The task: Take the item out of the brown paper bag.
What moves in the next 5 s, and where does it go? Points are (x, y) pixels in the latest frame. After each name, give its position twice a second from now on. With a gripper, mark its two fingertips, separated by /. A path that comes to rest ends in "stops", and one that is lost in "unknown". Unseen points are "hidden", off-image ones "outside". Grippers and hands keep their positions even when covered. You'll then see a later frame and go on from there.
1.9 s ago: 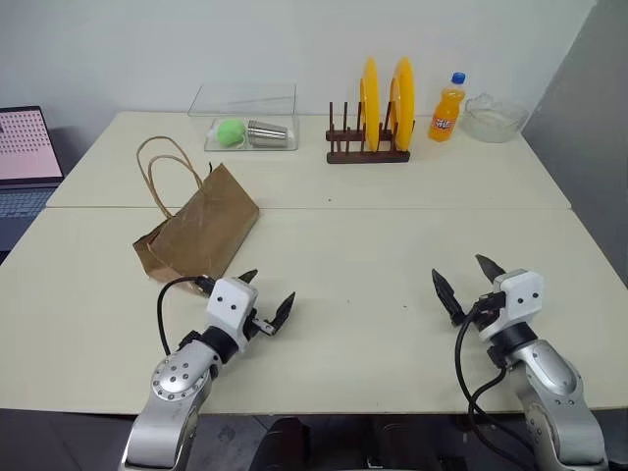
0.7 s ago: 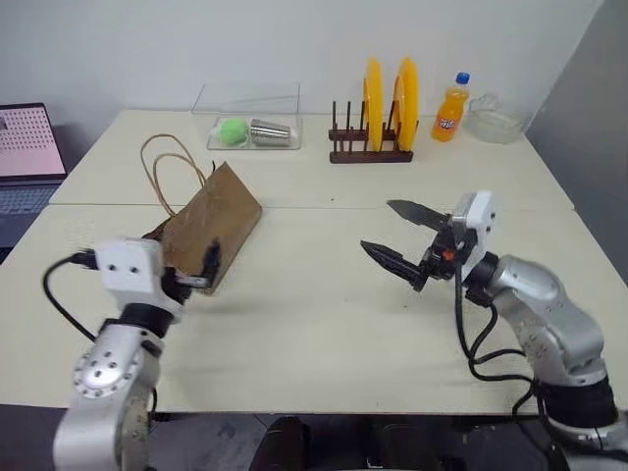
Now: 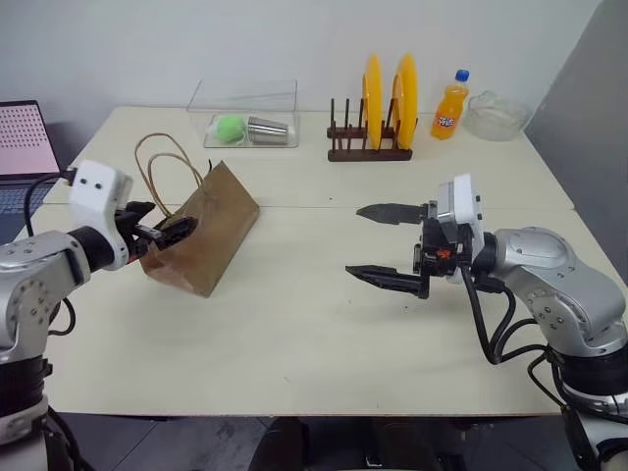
brown paper bag: (198, 227) (198, 227) (240, 218) (282, 208) (321, 199) (308, 204) (302, 204) (302, 204) (302, 204) (302, 201) (319, 199)
left gripper: (155, 204)/(198, 221) (178, 204)/(202, 215) (233, 190)/(249, 198) (288, 175)/(295, 181) (341, 159)/(341, 163) (345, 144)/(347, 151) (319, 150)/(321, 161) (284, 146)/(289, 186) (280, 154)/(286, 195) (277, 175)/(280, 185) (302, 172)/(304, 176)
right gripper: (356, 212)/(345, 268) (356, 214)/(347, 272) (380, 224)/(362, 276) (405, 234)/(377, 280) (430, 247)/(394, 286) (442, 255)/(405, 290) (441, 249)/(403, 285) (414, 246)/(382, 291) (402, 250)/(373, 296) (402, 250)/(372, 297) (407, 260)/(379, 305)

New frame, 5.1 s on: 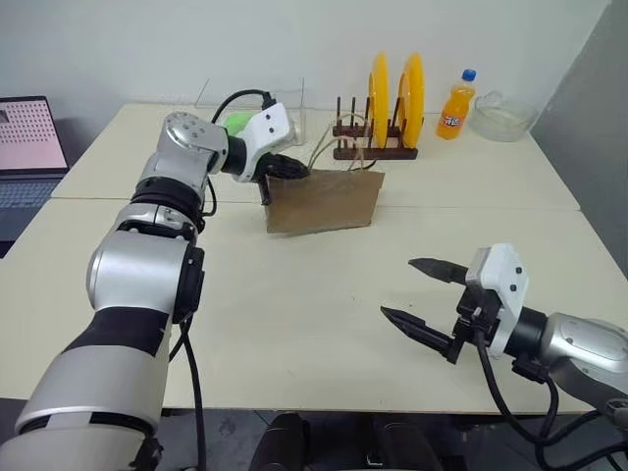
brown paper bag: (323, 198) (339, 196) (326, 199) (324, 200) (324, 200) (323, 199) (341, 197) (368, 198) (360, 209) (356, 208) (351, 209)
left gripper: (308, 170)/(310, 174) (333, 165)/(335, 169) (304, 173)/(307, 186) (296, 168)/(303, 184) (304, 177)/(310, 190) (305, 184)/(307, 187) (328, 174)/(330, 178) (354, 174)/(356, 178) (345, 187)/(347, 191) (319, 165)/(325, 191) (280, 217)/(292, 245)
right gripper: (408, 262)/(381, 307) (421, 271)/(391, 312) (419, 267)/(388, 308) (394, 256)/(366, 305) (386, 259)/(359, 305) (385, 261)/(357, 307) (402, 270)/(373, 313) (413, 274)/(383, 314) (418, 272)/(386, 308) (406, 269)/(374, 308) (437, 211)/(404, 245)

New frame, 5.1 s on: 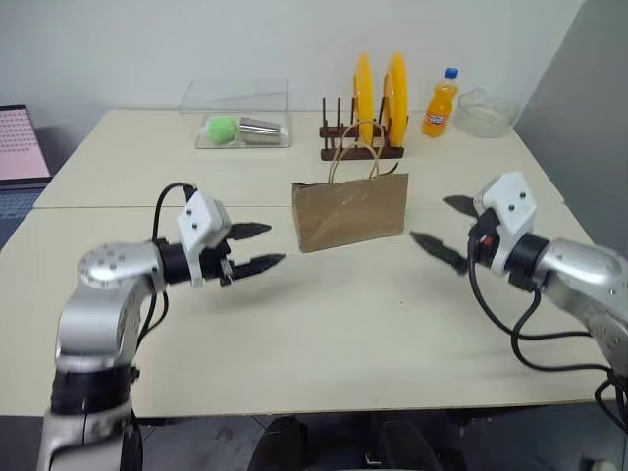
brown paper bag: (350, 209) (350, 209) (350, 209) (352, 221) (363, 240) (375, 263) (378, 264) stops
left gripper: (272, 228)/(286, 255) (262, 251)/(290, 275) (286, 262)/(310, 291) (286, 275)/(307, 307) (289, 275)/(307, 309) (313, 266)/(321, 310) (385, 274)/(371, 330) (385, 268)/(369, 321) (385, 262)/(366, 312) (389, 266)/(368, 310) (397, 282)/(375, 323)
right gripper: (443, 199)/(410, 233) (438, 124)/(419, 133) (391, 159)/(383, 169) (391, 194)/(388, 200) (392, 228)/(391, 233) (411, 251)/(407, 264) (440, 320)/(424, 359) (441, 327)/(422, 364) (443, 334)/(421, 370) (445, 339)/(420, 374) (448, 338)/(422, 372)

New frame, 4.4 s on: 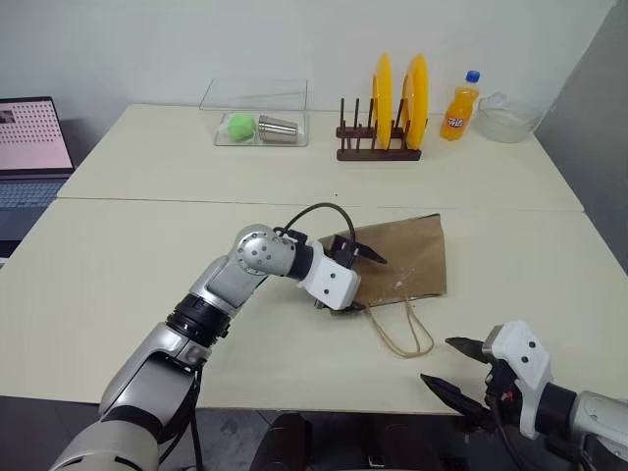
brown paper bag: (382, 265) (382, 265) (382, 265) (382, 265) (382, 265) (381, 253) (379, 250) (374, 245) (373, 238) stops
left gripper: (388, 263)/(367, 307) (395, 279)/(373, 320) (403, 295)/(380, 333) (409, 318)/(387, 344) (399, 331)/(392, 338) (404, 285)/(403, 289) (395, 274)/(394, 279) (381, 225)/(381, 230) (379, 178)/(379, 183) (383, 181)/(383, 185) (383, 182)/(383, 187)
right gripper: (444, 339)/(420, 374) (448, 338)/(422, 372) (451, 337)/(424, 371) (453, 337)/(426, 369) (451, 329)/(423, 363) (426, 330)/(410, 376) (384, 319)/(376, 346) (374, 335)/(373, 339) (367, 331)/(364, 339) (374, 319)/(369, 344) (376, 249)/(371, 282)

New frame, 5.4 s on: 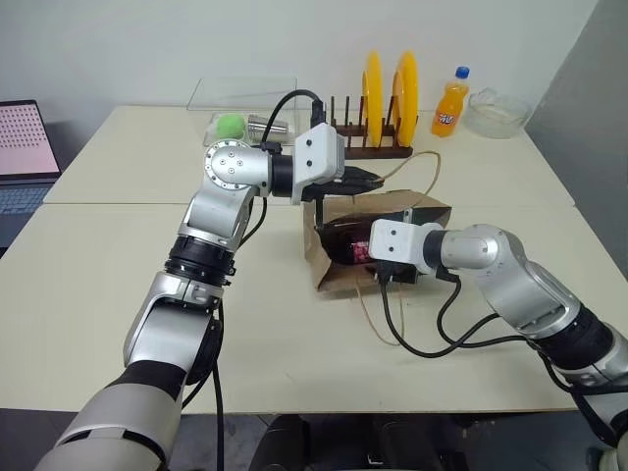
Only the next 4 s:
brown paper bag: (375, 241) (371, 243) (369, 241) (361, 241) (363, 241) (360, 241) (362, 238) (364, 234) (366, 222)
cola bottle with red cap: (364, 249) (360, 251) (359, 250) (345, 246) (419, 156) (488, 244) (481, 247) (474, 250) (469, 253)
left gripper: (384, 179)/(384, 184) (385, 178)/(385, 183) (385, 181)/(385, 185) (366, 181)/(366, 185) (361, 186)/(361, 190) (361, 186)/(361, 190) (363, 184)/(357, 192) (364, 182)/(352, 193) (359, 180)/(348, 199)
right gripper: (367, 230)/(361, 268) (357, 235)/(355, 268) (351, 237)/(351, 265) (347, 230)/(347, 266) (433, 139)/(414, 190) (498, 234)/(486, 259) (475, 230)/(455, 264) (451, 227)/(425, 269) (433, 226)/(399, 272)

